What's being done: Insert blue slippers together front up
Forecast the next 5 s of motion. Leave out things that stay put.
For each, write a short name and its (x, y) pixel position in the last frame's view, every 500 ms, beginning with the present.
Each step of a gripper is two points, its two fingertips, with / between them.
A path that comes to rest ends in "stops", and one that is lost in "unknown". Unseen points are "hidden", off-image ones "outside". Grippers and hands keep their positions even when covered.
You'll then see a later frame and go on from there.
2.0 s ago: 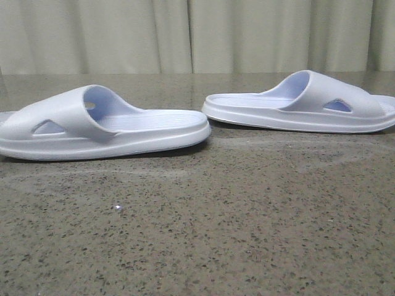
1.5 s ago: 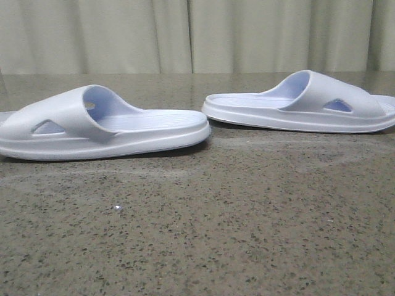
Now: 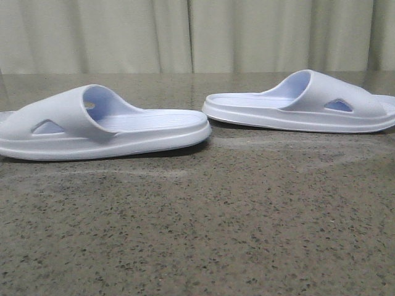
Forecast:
light blue slipper: (99, 127) (99, 127) (99, 127) (99, 127) (99, 127) (99, 127) (99, 127) (99, 127) (100, 126) (78, 84) (84, 33)
light blue slipper: (304, 107) (304, 107) (304, 107) (304, 107) (302, 102) (301, 95) (297, 81) (297, 80) (297, 80) (301, 53) (269, 17)
left gripper: outside outside outside outside outside outside outside (5, 104)/(0, 123) (8, 114)/(0, 128) outside outside
right gripper: outside outside outside (388, 86)/(394, 117) (383, 82)/(391, 109) (374, 76)/(385, 96) (370, 60)/(383, 75) (370, 58)/(383, 73) (371, 58)/(383, 73) (381, 31)/(391, 46) outside

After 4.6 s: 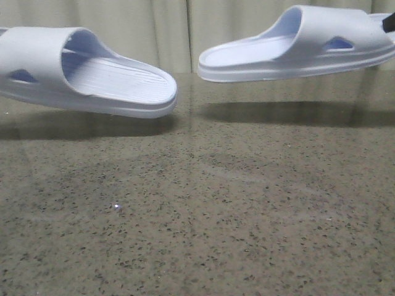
light blue slipper: (74, 75) (87, 23) (119, 7) (120, 19) (132, 9) (130, 9) (128, 9) (121, 16) (109, 74) (112, 105) (111, 109)
light blue slipper: (302, 47) (261, 9) (233, 0) (226, 4) (217, 6) (203, 11) (205, 9) (209, 22) (186, 71) (179, 85) (175, 82)
left gripper: outside outside outside outside outside outside outside outside (44, 81)/(25, 91) (43, 90)/(23, 104) (31, 61)/(12, 77)
right gripper: (383, 25)/(393, 41) outside outside outside (286, 14)/(304, 26) (270, 18)/(289, 29) (270, 10)/(290, 25) (305, 6)/(312, 25) (316, 7)/(322, 26) (317, 10)/(323, 28) (330, 8)/(337, 26)

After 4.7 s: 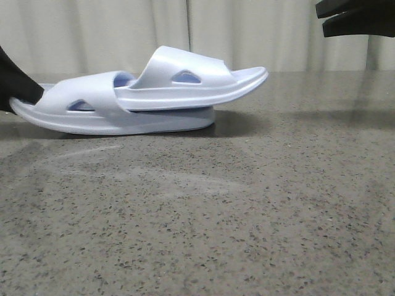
left gripper: (41, 96)/(22, 112) (24, 39)/(6, 55) outside outside outside outside outside outside outside outside outside
right gripper: (317, 10)/(323, 30) (338, 7)/(345, 24) outside outside outside outside outside outside outside outside outside

